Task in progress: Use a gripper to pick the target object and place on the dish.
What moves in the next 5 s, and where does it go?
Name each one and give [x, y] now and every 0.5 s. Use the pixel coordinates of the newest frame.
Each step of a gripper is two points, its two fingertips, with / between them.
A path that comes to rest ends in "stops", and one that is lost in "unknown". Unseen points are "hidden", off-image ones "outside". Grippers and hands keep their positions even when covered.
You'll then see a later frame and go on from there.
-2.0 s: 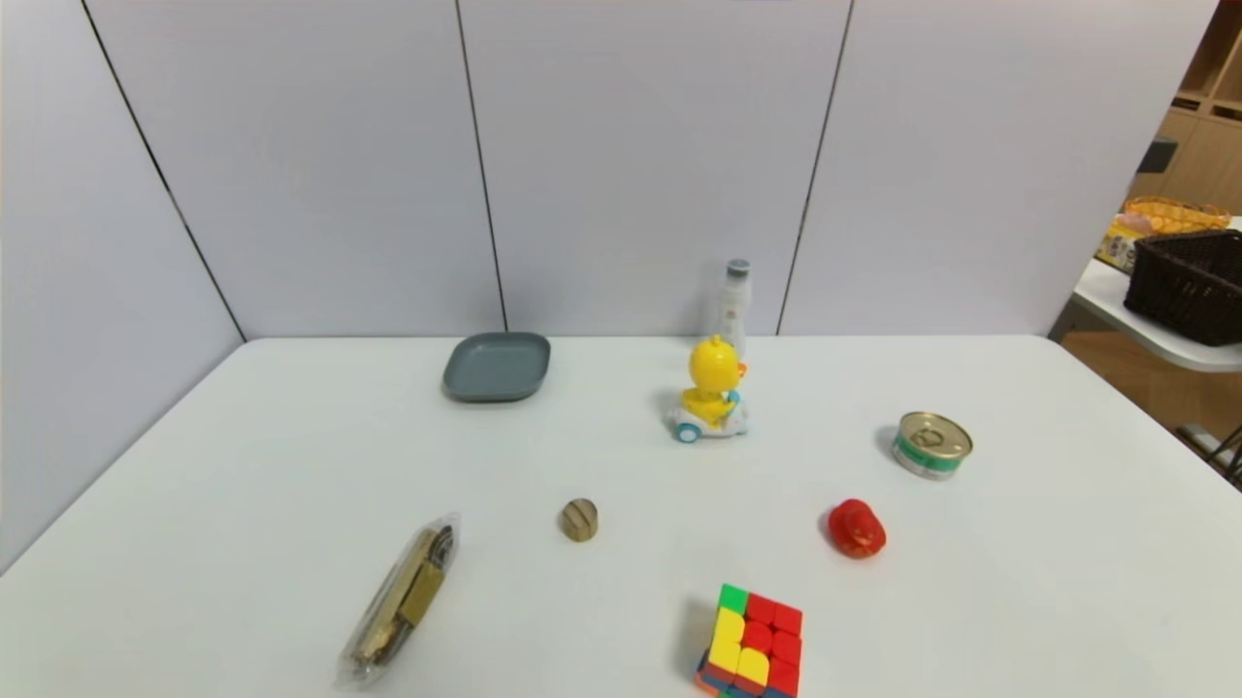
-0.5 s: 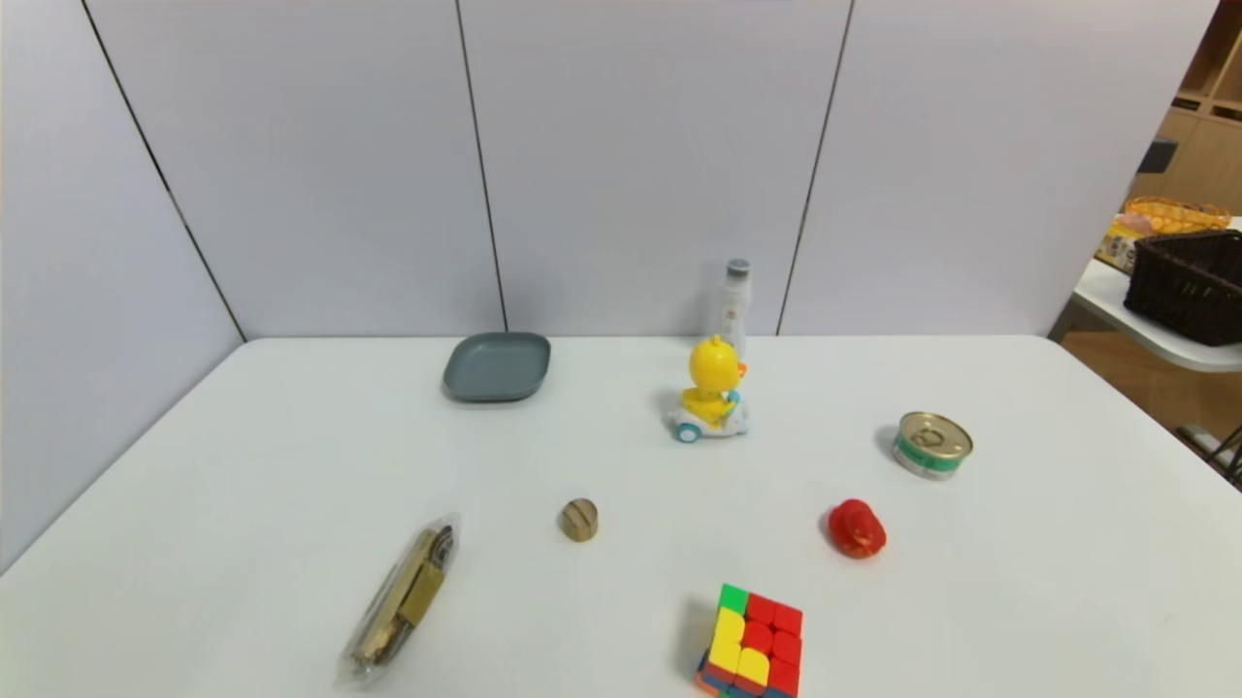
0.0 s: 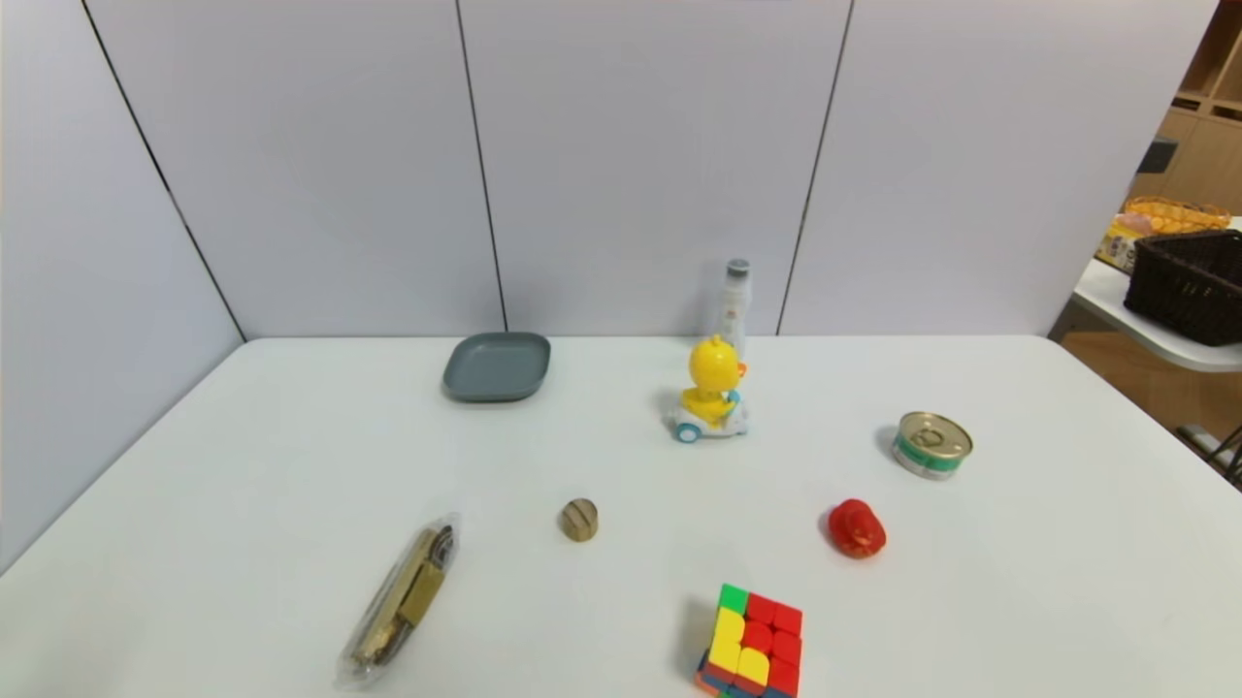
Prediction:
robot's left gripper: outside outside/[110, 260] [300, 281]/[387, 352] [433, 390]/[498, 462] [511, 453]/[569, 530] [546, 479]/[601, 559] [553, 480]/[608, 557] [556, 491]/[610, 568] [562, 484]/[617, 558] [563, 488]/[617, 562] [570, 498]/[611, 555]

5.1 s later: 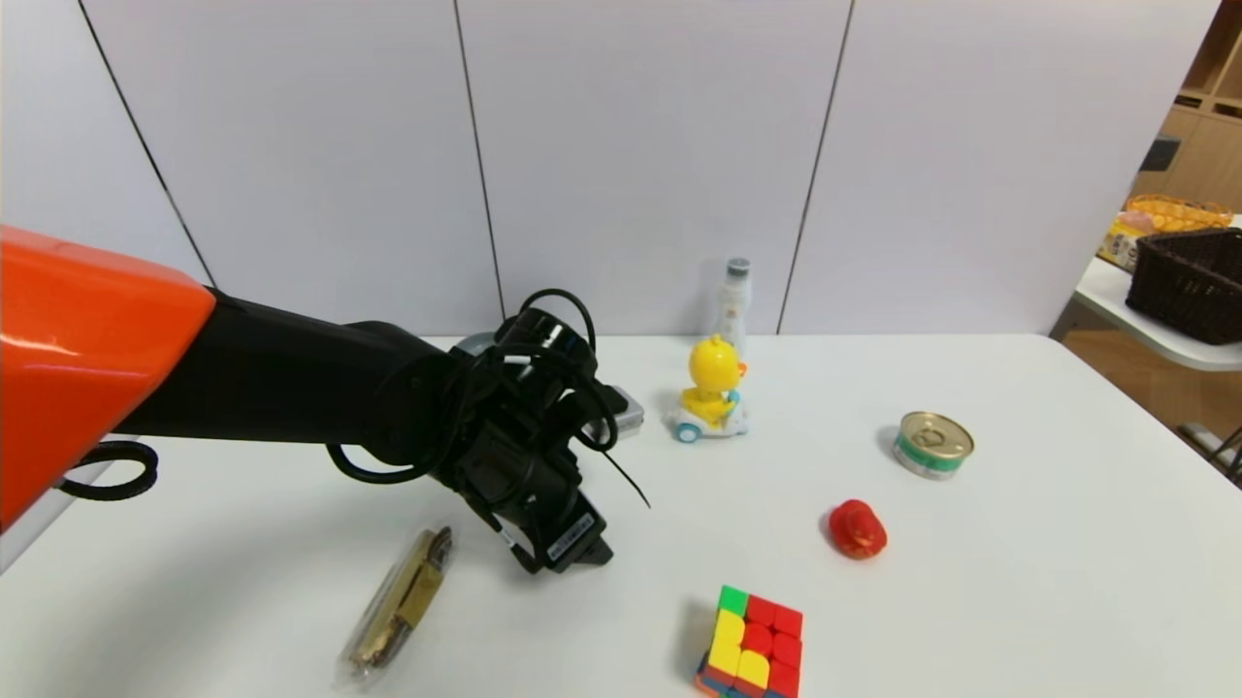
small brown striped ball: hidden hidden hidden [563, 388] [544, 325] hidden hidden hidden hidden hidden hidden
robot's left gripper: [572, 502]/[608, 551] [580, 515]/[596, 536] [581, 501]/[597, 521] [569, 402]/[586, 418] [537, 303]/[556, 315] [509, 311]/[528, 318] [501, 327]/[519, 333] [502, 353]/[519, 358] [498, 355]/[523, 362] [487, 351]/[534, 364] [470, 316]/[527, 331]

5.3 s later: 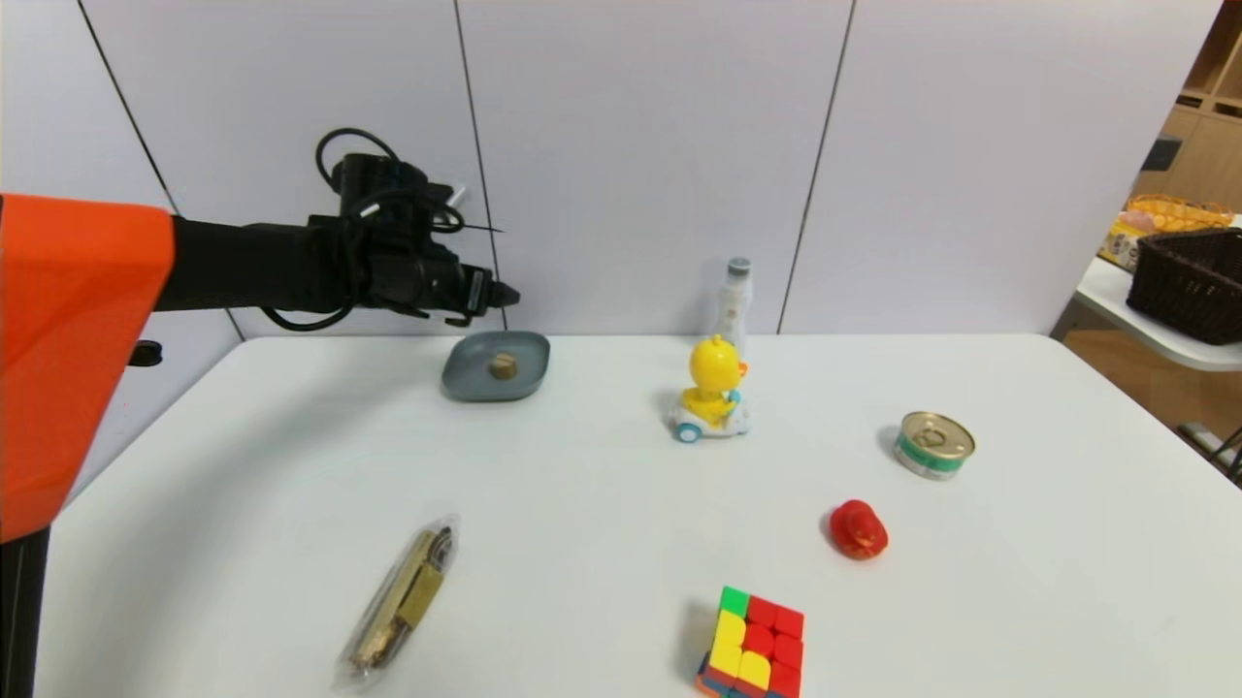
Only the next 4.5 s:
robot's left gripper: [457, 278]/[519, 292] [404, 178]/[484, 189] [192, 134]/[322, 138] outside/[133, 243] outside/[48, 446] outside/[18, 589] outside outside stops

